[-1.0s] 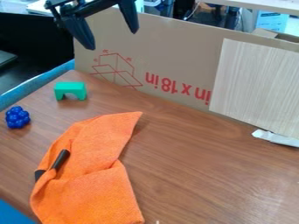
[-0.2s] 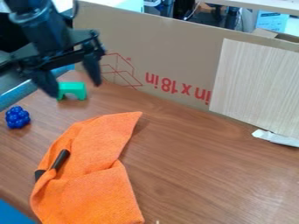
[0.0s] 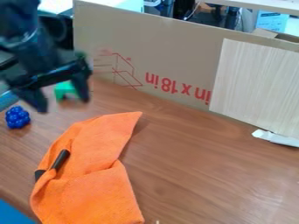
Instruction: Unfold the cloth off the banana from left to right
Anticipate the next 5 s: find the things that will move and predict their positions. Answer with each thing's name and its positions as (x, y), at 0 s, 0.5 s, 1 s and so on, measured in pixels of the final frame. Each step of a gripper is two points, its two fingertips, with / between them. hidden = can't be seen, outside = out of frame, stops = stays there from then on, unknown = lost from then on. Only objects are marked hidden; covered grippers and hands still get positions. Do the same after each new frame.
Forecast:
orange cloth: (88, 172) (88, 172) (88, 172) (88, 172) (87, 172) (90, 172) (93, 172) (94, 169) (106, 166) (134, 162) (144, 161)
yellow toy banana: hidden hidden hidden hidden hidden hidden hidden (81, 167) (81, 167) (87, 166) (91, 165)
black robot gripper: (43, 112)/(86, 102) (30, 143)/(71, 135) (19, 161)/(58, 156) (21, 169)/(58, 167) (26, 182)/(54, 178) (45, 162)/(64, 159) (64, 141)/(73, 140) (131, 136)/(140, 134) (182, 137)/(191, 135) (220, 136)/(228, 134) (229, 137)/(244, 130)

